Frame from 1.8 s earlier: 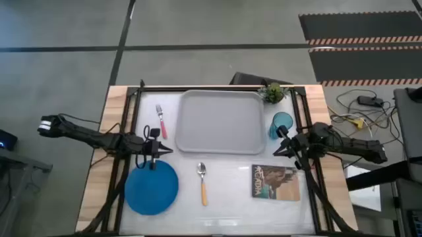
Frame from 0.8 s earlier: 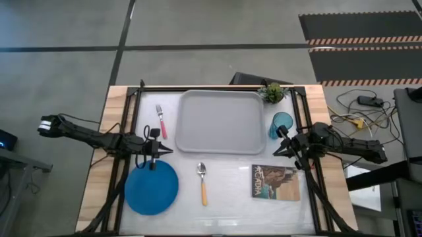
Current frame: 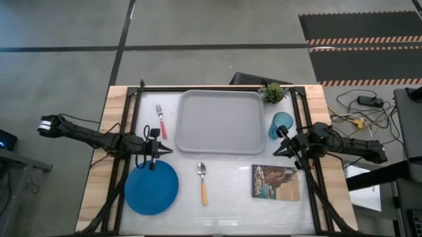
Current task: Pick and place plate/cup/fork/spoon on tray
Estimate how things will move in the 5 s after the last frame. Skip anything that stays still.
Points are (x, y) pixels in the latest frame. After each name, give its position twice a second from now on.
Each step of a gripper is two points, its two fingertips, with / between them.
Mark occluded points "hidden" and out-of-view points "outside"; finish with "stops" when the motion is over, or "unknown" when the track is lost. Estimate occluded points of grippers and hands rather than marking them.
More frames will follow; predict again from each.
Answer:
robot's left gripper: (173, 152)/(173, 152) (173, 152)/(173, 152) (173, 151)/(173, 152) (173, 152)/(173, 152) (174, 149)/(174, 149) (164, 140)/(164, 140) (157, 133)/(157, 133) (155, 126)/(155, 126) stops
robot's right gripper: (273, 155)/(272, 155) (273, 155)/(272, 155) (273, 155)/(272, 155) (273, 155)/(272, 155) (273, 155)/(272, 155) (274, 154)/(273, 154) (287, 148)/(287, 147) (292, 146)/(292, 145) (278, 118)/(278, 118) (270, 119)/(270, 119) (276, 126)/(276, 126)

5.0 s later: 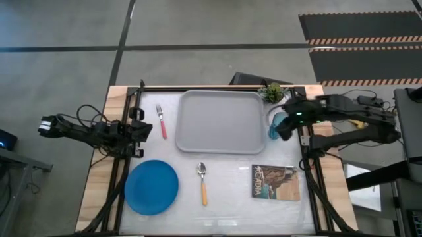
translucent blue cup: (280, 126) hidden hidden hidden hidden hidden hidden (243, 97) stops
robot's right gripper: (276, 126)/(276, 126) (274, 126)/(278, 122) (276, 127)/(281, 121) (277, 129)/(280, 126) (278, 130)/(278, 129) (268, 121)/(268, 121) (251, 111)/(251, 111) (241, 99)/(241, 99) (240, 97)/(240, 97) (239, 95)/(242, 91) (233, 108)/(235, 104)

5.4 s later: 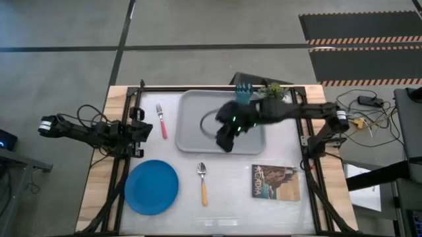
spoon with orange handle: (202, 184) (202, 184) (202, 184) (203, 184) (207, 183) (210, 181) (212, 178) (214, 176) (216, 175) stops
robot's right gripper: (216, 137)/(217, 134) (200, 172)/(201, 168) (200, 183)/(202, 179) (199, 180)/(204, 173) (203, 182)/(208, 175) (208, 182)/(210, 178) (209, 182)/(209, 182) (205, 166)/(205, 166) (208, 177)/(210, 172) (212, 181)/(215, 173) (213, 177)/(214, 174)

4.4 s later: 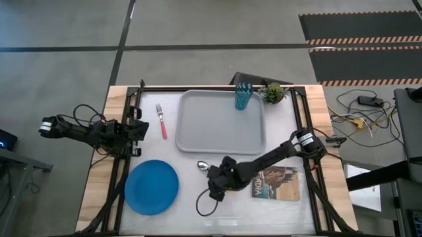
spoon with orange handle: (217, 174) (217, 174) (217, 173) (224, 167) (228, 167) (231, 169) (230, 167) (228, 165) (226, 162) (219, 150) (212, 135)
robot's left gripper: (149, 124)/(149, 124) (149, 124)/(149, 124) (149, 124)/(149, 124) (151, 125)/(151, 125) (181, 140)/(181, 140) (207, 157)/(207, 157) (214, 157)/(212, 165) (220, 157)/(218, 166) (220, 156)/(220, 159) (221, 154)/(221, 154) (216, 145)/(216, 145)
robot's right gripper: (212, 183)/(215, 174) (213, 178)/(215, 174) (213, 177)/(214, 176) (220, 168)/(220, 167) (227, 168)/(226, 167) (226, 168)/(225, 167) (225, 164)/(224, 163) (223, 164)/(222, 163) (222, 160)/(221, 159) (222, 162)/(219, 155) (223, 156)/(221, 146)

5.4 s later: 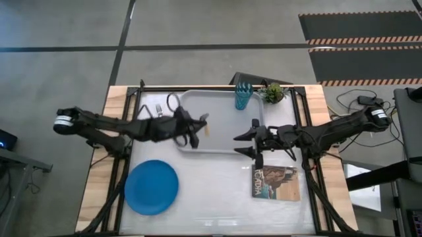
spoon with orange handle: (206, 124) (204, 116) (203, 120) (201, 121) (200, 122) (200, 122) (199, 122) (199, 122) (198, 122) (197, 121) (195, 119)
robot's left gripper: (206, 121)/(206, 121) (205, 112)/(205, 112) (205, 116)/(205, 116) (202, 114)/(203, 114) (203, 112)/(205, 113) (201, 112)/(201, 112) (209, 120)/(209, 120) (203, 115)/(203, 115) (203, 117)/(203, 117) (199, 110)/(199, 110) (195, 109)/(195, 109)
robot's right gripper: (233, 147)/(233, 138) (235, 156)/(235, 147) (236, 161)/(235, 152) stops

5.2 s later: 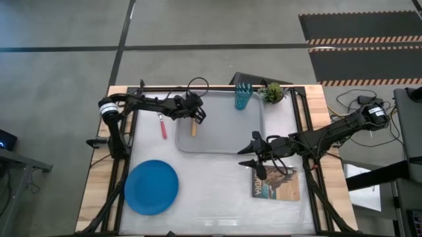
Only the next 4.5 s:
fork with pink handle: (162, 121) (162, 121) (162, 121) (162, 121) (162, 121) (164, 119) (170, 115) (182, 115) (186, 117) (185, 118)
robot's left gripper: (195, 108)/(195, 108) (180, 109)/(180, 109) (165, 121)/(165, 121) (163, 122)/(167, 123) (161, 122)/(166, 124) (164, 121)/(165, 122) (172, 115)/(173, 115) (185, 115)/(186, 115) (187, 118)/(188, 118) (186, 117)/(189, 118)
robot's right gripper: (238, 163)/(237, 154) (238, 163)/(237, 154) (240, 167)/(239, 158) (240, 168)/(239, 159) (240, 168)/(239, 159) (240, 168)/(239, 159) (240, 168)/(239, 159) (240, 169)/(239, 160) (242, 172)/(240, 163) (242, 172)/(240, 163)

